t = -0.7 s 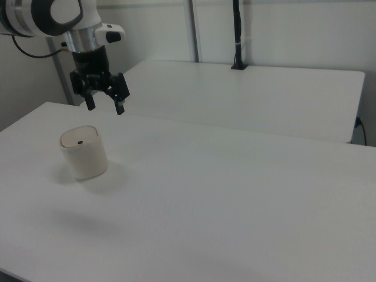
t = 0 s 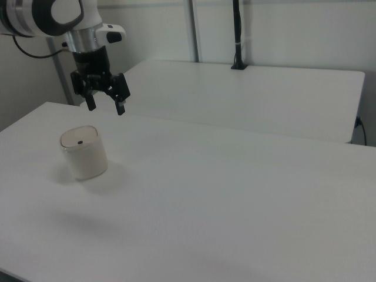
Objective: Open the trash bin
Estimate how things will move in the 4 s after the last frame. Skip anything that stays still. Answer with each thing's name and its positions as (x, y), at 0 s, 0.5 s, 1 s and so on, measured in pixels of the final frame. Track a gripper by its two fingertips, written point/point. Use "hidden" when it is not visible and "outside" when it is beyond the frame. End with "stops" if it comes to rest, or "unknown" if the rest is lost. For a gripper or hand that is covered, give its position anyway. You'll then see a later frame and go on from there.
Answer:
small cream trash bin: (84, 153) (84, 153) (84, 153) (84, 153) (84, 153) (83, 149) (82, 145) stops
gripper: (121, 114)/(94, 110) (115, 118)/(103, 116) (109, 119)/(109, 119) (96, 121)/(96, 121) (81, 133)/(81, 133) (80, 140)/(80, 140) (82, 128)/(82, 128) (104, 116)/(103, 116) (112, 114)/(109, 114)

